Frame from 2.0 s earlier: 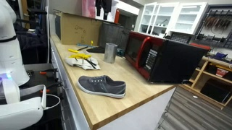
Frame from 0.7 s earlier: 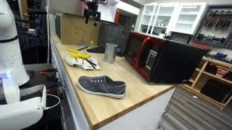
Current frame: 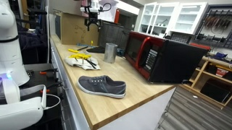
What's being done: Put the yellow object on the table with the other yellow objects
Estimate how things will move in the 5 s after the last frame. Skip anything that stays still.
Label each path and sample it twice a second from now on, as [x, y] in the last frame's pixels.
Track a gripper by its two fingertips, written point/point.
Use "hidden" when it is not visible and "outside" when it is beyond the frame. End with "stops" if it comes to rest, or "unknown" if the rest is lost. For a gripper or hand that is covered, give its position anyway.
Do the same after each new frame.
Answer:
yellow T-handle hex key: [92, 44] [92, 44] [92, 44] [92, 44] [92, 44] [94, 42] [96, 40] [95, 36] [93, 34] [90, 35] [87, 35]
gripper: [98, 32]/[89, 31] [100, 34]/[91, 33] [98, 38]/[90, 37] [97, 41]/[89, 40] [96, 44]/[90, 42] [94, 43]/[93, 43] [97, 39]/[95, 39] [97, 34]/[96, 34] [92, 32]/[90, 32] [88, 32]/[86, 31] [88, 34]/[86, 34]

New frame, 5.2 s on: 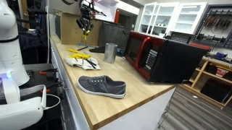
yellow T-handle hex key: [86, 35] [77, 39] [72, 42] [76, 43] [80, 43] [78, 51] [76, 58] [75, 64] stops
gripper: [87, 35]/[85, 35] [79, 38]/[77, 37] [74, 41]/[72, 41] [76, 43]/[74, 42] [81, 42]/[79, 42] [84, 42]/[78, 41] [85, 40]/[73, 38] [86, 35]/[74, 34] [89, 33]/[76, 32] [88, 36]/[76, 35] [85, 46]/[71, 45]

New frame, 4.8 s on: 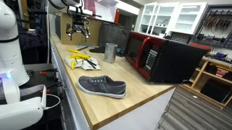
yellow T-handle hex key: [75, 64] [75, 64] [75, 64] [75, 64] [75, 64] [75, 64] [75, 64] [75, 64] [74, 60] [73, 56] [73, 52]
gripper: [86, 41]/[72, 40] [85, 51]/[71, 50] [86, 54]/[72, 53] [86, 55]/[72, 54] [86, 54]/[74, 53] [88, 57]/[76, 56] [87, 62]/[77, 60] [84, 64]/[80, 64] [82, 63]/[81, 63] [78, 59]/[77, 58] [76, 52]/[76, 52]

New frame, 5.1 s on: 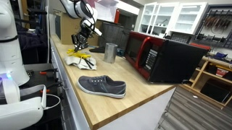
yellow T-handle hex key: [72, 52] [75, 51] [76, 52] stops
gripper: [76, 52]/[76, 52] [78, 50]/[77, 50] [79, 51]/[79, 51] [84, 54]/[78, 51] [91, 48]/[80, 44] [92, 44]/[81, 42] [87, 40]/[77, 36] [88, 33]/[80, 28] [88, 27]/[81, 23] [88, 21]/[81, 17] [88, 19]/[81, 16]

